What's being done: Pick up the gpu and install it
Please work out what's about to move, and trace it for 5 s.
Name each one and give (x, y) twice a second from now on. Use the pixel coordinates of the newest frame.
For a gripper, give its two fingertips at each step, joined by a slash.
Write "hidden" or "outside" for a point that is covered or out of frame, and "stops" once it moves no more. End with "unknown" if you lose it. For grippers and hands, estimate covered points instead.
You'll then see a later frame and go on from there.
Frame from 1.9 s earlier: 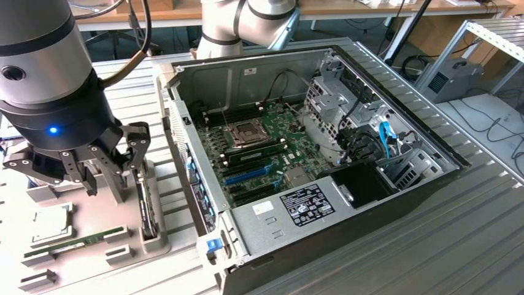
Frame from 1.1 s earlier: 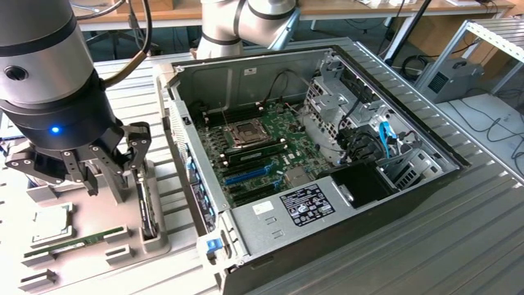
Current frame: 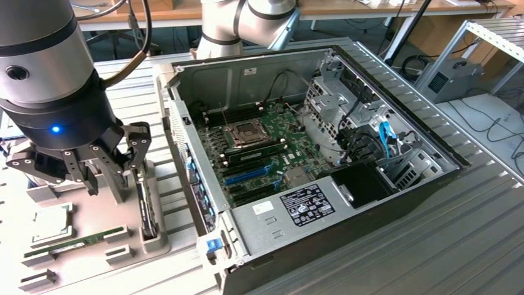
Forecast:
gripper: (125, 184)/(99, 190) (125, 184)/(99, 190) (125, 185)/(99, 190) (125, 185)/(99, 191) (125, 185)/(99, 191) (126, 186)/(99, 192) (125, 185)/(100, 190) (127, 183)/(102, 189) (135, 189)/(111, 195) (138, 193)/(114, 198) (139, 193)/(115, 199)

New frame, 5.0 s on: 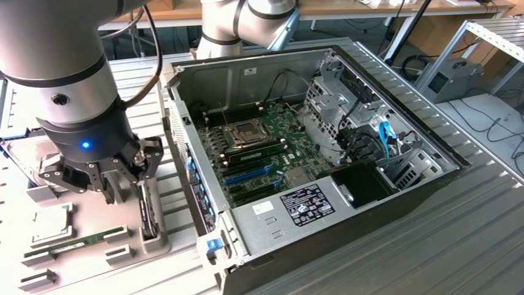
gripper: (139, 193)/(115, 199) (139, 194)/(116, 200) (140, 195)/(116, 201) (140, 196)/(117, 202) (141, 197)/(118, 203) (141, 198)/(118, 204) (142, 199)/(119, 205) (142, 200)/(119, 206) stops

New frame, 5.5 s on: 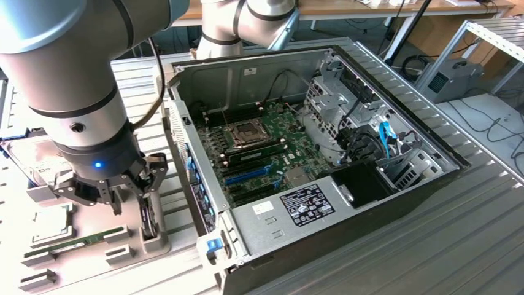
gripper: (144, 205)/(122, 210) (144, 206)/(122, 211) (145, 207)/(123, 212) (145, 206)/(123, 212) (144, 204)/(122, 210) (143, 201)/(121, 207) (148, 200)/(126, 205) (148, 197)/(126, 202) (147, 193)/(126, 198) (146, 192)/(125, 197) (147, 189)/(126, 194)

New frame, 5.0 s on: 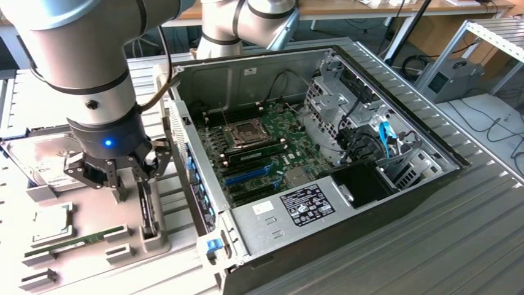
gripper: (147, 189)/(126, 194) (146, 186)/(124, 191) (149, 187)/(128, 191) (151, 189)/(130, 194) (152, 191)/(132, 196) (152, 192)/(132, 196) (153, 192)/(132, 197) (153, 193)/(132, 197) (150, 193)/(135, 197) stops

